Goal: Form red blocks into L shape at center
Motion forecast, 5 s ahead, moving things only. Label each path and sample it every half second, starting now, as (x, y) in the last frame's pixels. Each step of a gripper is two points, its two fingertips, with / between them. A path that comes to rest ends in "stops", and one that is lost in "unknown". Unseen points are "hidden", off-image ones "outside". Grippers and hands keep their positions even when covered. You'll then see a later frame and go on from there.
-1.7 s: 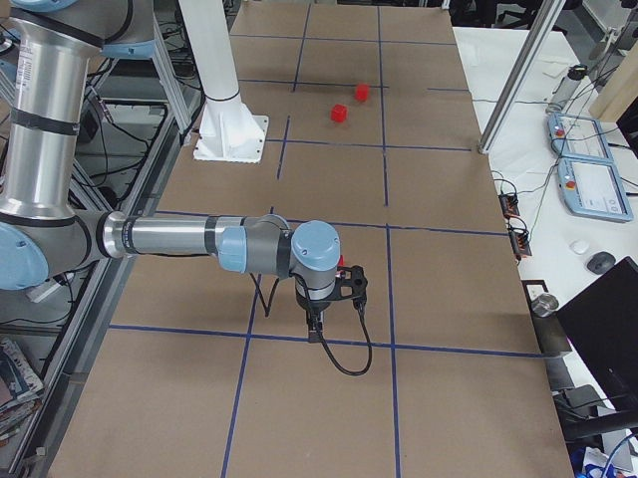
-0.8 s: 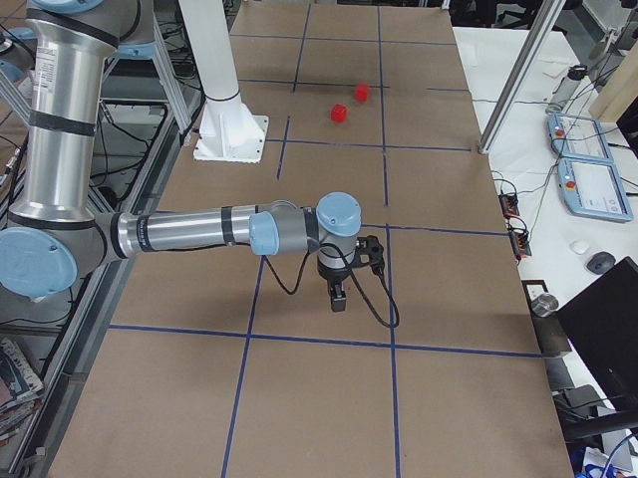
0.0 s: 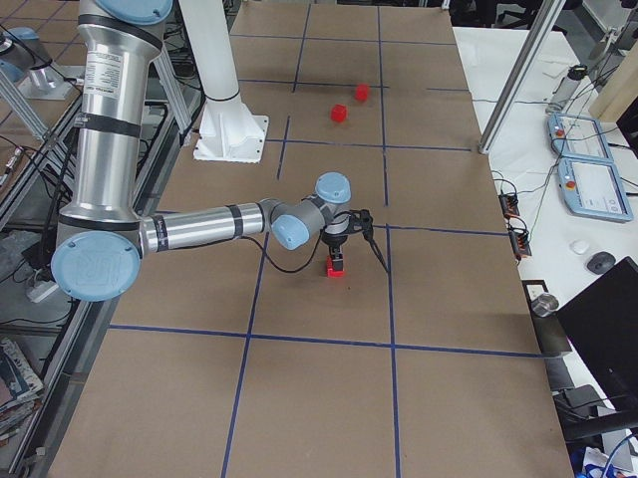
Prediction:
red block: (335, 267) (335, 266) (335, 266) (335, 265) (344, 232) (350, 199) (344, 174) (339, 148) (337, 137) stops
robot's right gripper: (333, 246)/(336, 271) (333, 249)/(337, 273) (332, 257)/(336, 281) (335, 259)/(338, 275) (339, 243)/(342, 256) (352, 184)/(356, 196) (346, 146)/(347, 156) (340, 135)/(340, 144) (338, 138)/(338, 146) stops

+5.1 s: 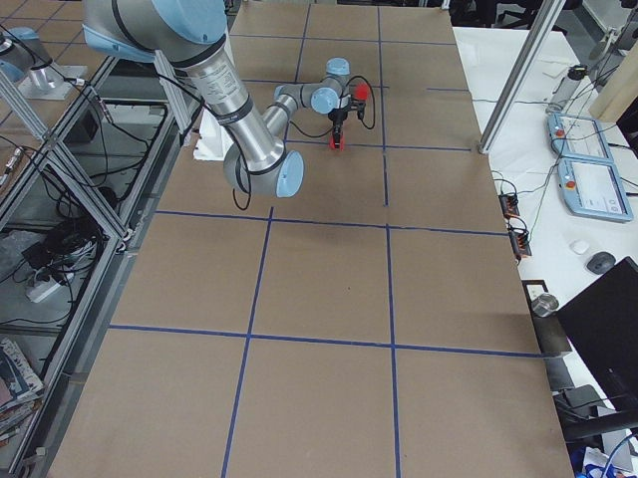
robot's left gripper: outside outside outside outside/(335, 0) outside outside/(350, 2) (355, 24)/(349, 29) (347, 61)/(341, 69) (342, 89)/(335, 99) (344, 103)/(337, 113) (341, 110)/(334, 120)
robot's right gripper: (338, 139)/(337, 149) (338, 133)/(337, 146) (349, 118)/(349, 133) (376, 142)/(380, 160) (380, 205)/(391, 227) (330, 270)/(344, 300) (295, 300)/(303, 334) stops

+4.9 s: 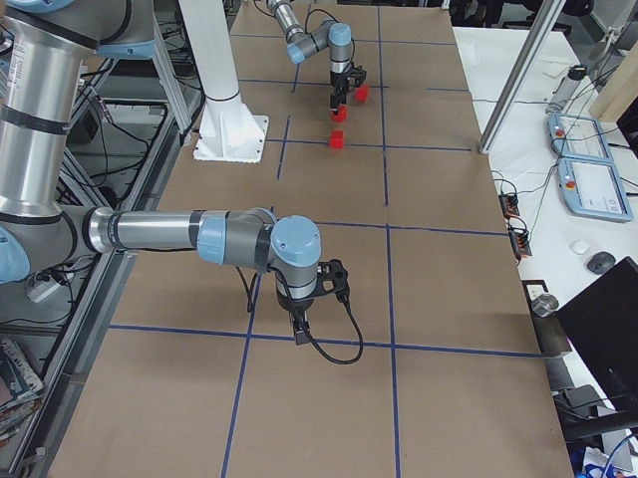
red block: (339, 114) (344, 114) (350, 115) (356, 116) (356, 128) (356, 139) (354, 140) stops
robot's left gripper: (342, 108)/(335, 119) (339, 115)/(334, 122) (345, 110)/(342, 117) (354, 115)/(353, 123) (359, 132)/(360, 140) (354, 139)/(354, 147) (351, 140)/(351, 148) stops

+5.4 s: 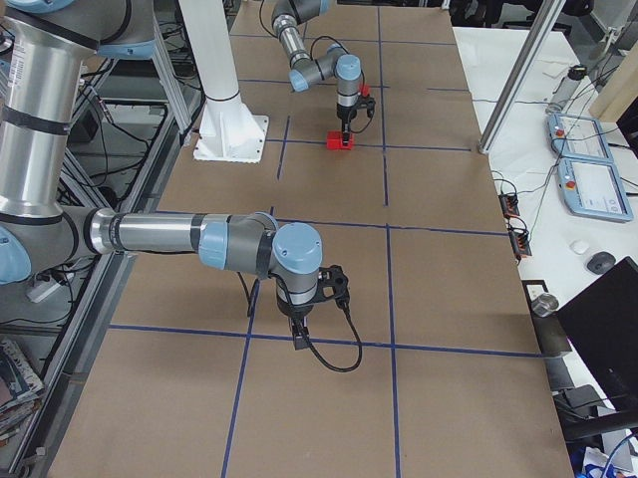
robot's left gripper: (344, 140)/(344, 149) (342, 141)/(342, 150) (342, 141)/(342, 150) (342, 141)/(342, 150) (343, 136)/(342, 150) (350, 124)/(350, 137) (362, 99)/(359, 110) (366, 86)/(363, 97) stops

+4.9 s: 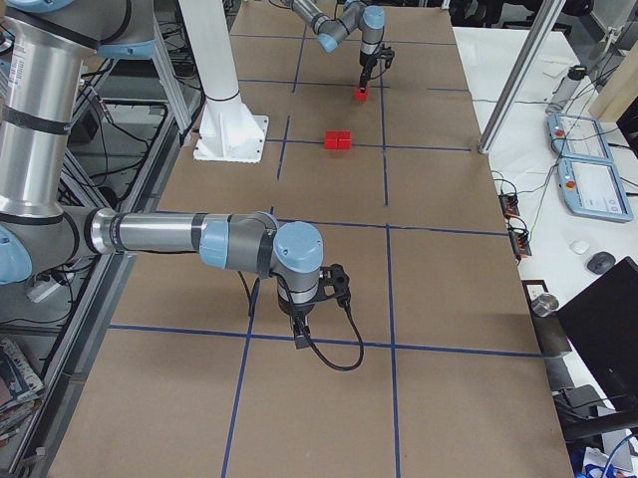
red block: (361, 93) (361, 93) (362, 92) (363, 92) (362, 92) (360, 93) (357, 95) (354, 105) (351, 116) (349, 126) (347, 128)
robot's left gripper: (365, 86)/(360, 97) (364, 88)/(360, 100) (363, 91)/(360, 101) (364, 94)/(362, 101) (363, 87)/(364, 95) (357, 85)/(364, 91) (351, 97)/(363, 99) (345, 113)/(357, 114) (341, 123)/(353, 125) (341, 129)/(354, 130) (339, 131)/(351, 131)

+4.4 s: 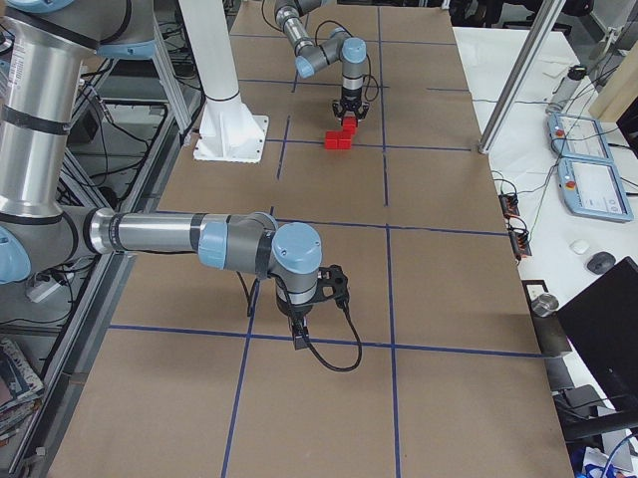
robot's left gripper: (341, 128)/(354, 129) (340, 130)/(352, 131) (336, 133)/(348, 133) (336, 134)/(348, 134) (336, 134)/(349, 135) (336, 134)/(349, 135) (336, 134)/(349, 135) (333, 131)/(354, 133) (337, 123)/(358, 125) (335, 99)/(355, 105) (339, 74)/(351, 83)

